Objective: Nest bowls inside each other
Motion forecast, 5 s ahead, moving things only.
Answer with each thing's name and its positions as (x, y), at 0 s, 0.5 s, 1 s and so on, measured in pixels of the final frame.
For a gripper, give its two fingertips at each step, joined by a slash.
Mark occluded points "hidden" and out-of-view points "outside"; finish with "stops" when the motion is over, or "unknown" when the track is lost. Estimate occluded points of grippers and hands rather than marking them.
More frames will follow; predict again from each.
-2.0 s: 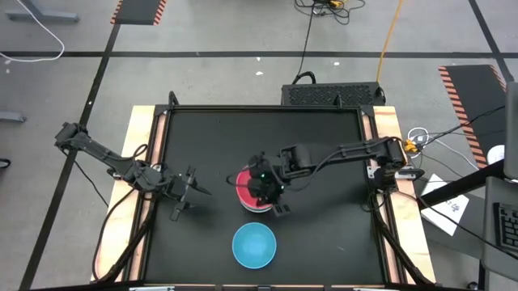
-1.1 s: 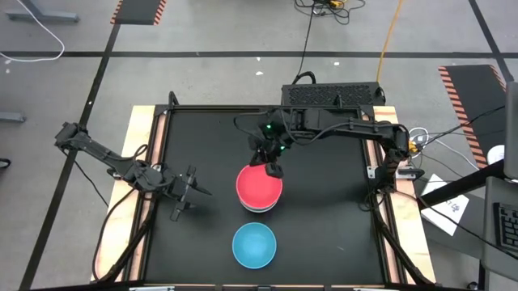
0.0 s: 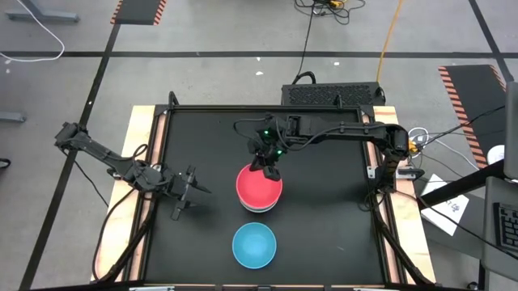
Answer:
left gripper: (212, 192)/(199, 205) (211, 194)/(197, 206) (211, 194)/(197, 207) (211, 195)/(197, 208) (208, 190)/(192, 206) (204, 181)/(198, 196) (201, 181)/(197, 196) (201, 188)/(192, 203) (202, 191)/(192, 205) (201, 186)/(194, 200) (217, 202)/(205, 215)
right gripper: (250, 166)/(251, 171) (251, 164)/(252, 169) (250, 165)/(251, 169) (257, 164)/(258, 168) (279, 163)/(281, 168) (306, 169)/(307, 175) (317, 171)/(317, 176) stops

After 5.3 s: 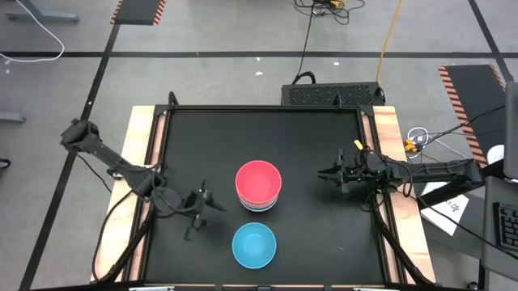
blue bowl: (254, 245) (254, 245) (254, 245) (254, 245) (254, 245) (254, 245) (254, 245) (254, 245) (253, 244) (248, 249) (241, 259)
left gripper: (227, 211)/(212, 224) (229, 212)/(227, 222) (234, 230)/(236, 239) (236, 234)/(240, 243) (233, 227)/(240, 234) (235, 226)/(241, 232) (237, 224)/(243, 231) (239, 224)/(245, 231) (240, 225)/(245, 231) (241, 230)/(244, 233) (239, 235)/(241, 238)

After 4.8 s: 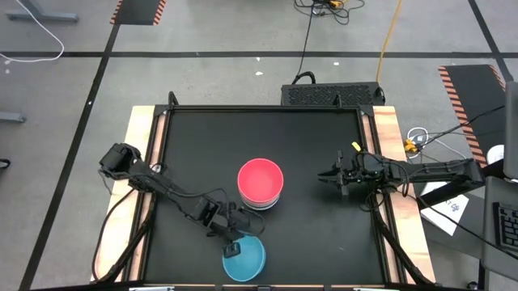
blue bowl: (244, 258) (238, 260) (225, 242) (215, 214) (216, 194) (227, 182) (240, 172) (247, 172) (251, 177) (248, 178) (254, 176)
left gripper: (241, 235)/(244, 238) (236, 235)/(238, 238) (219, 216)/(219, 220) (206, 188)/(203, 193) (208, 167)/(202, 172) (223, 155)/(217, 160) (239, 148)/(235, 152) (248, 148)/(245, 152) (252, 154)/(250, 158) stops

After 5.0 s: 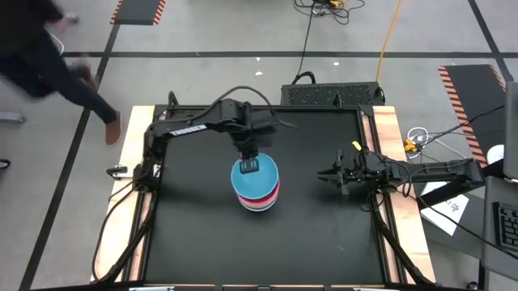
blue bowl: (254, 176) (256, 182) (254, 181) (255, 180) (256, 179) (254, 182) (252, 185) (251, 187) (252, 185) (253, 183) (254, 181)
left gripper: (253, 154)/(252, 159) (253, 158)/(253, 164) (252, 158)/(251, 163) (252, 157)/(252, 163) (253, 157)/(252, 163) (251, 160)/(250, 166) (249, 163)/(249, 169) (248, 165)/(248, 171) (249, 163)/(249, 170) (250, 161)/(250, 169) (251, 157)/(251, 167)

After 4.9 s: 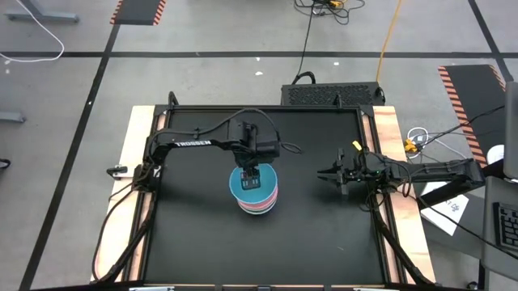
left gripper: (251, 159)/(251, 168) (250, 150)/(249, 162) (229, 149)/(222, 158) (220, 159)/(219, 170) (213, 169)/(215, 180) (210, 171)/(213, 181) (211, 174)/(213, 184) (211, 175)/(213, 184) (211, 175)/(213, 185) (211, 179)/(212, 189) (210, 182)/(211, 192)
right gripper: (316, 171)/(317, 177) (316, 171)/(317, 177) (316, 171)/(317, 177) (310, 163)/(310, 168) (293, 155)/(293, 161) (272, 160)/(272, 166) (264, 168)/(265, 174) (258, 159)/(260, 165) (249, 163)/(250, 169) (245, 163)/(247, 169) (243, 164)/(244, 170)

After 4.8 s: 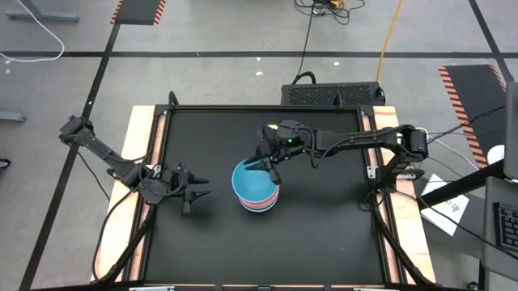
left gripper: (210, 182)/(211, 192) (210, 182)/(211, 192) (210, 181)/(211, 191) (210, 181)/(211, 191) (209, 180)/(211, 190) (209, 179)/(211, 189) (208, 178)/(210, 188) (206, 178)/(206, 188) (204, 178)/(203, 188) (205, 180)/(201, 191) (207, 182)/(199, 194)
right gripper: (243, 163)/(244, 169) (243, 166)/(244, 171) (239, 180)/(241, 186) (237, 185)/(239, 190) (242, 179)/(244, 185) (249, 171)/(251, 177) (259, 165)/(260, 171) (278, 163)/(279, 170) (297, 162)/(298, 168) (308, 160)/(309, 166) (314, 160)/(315, 165)

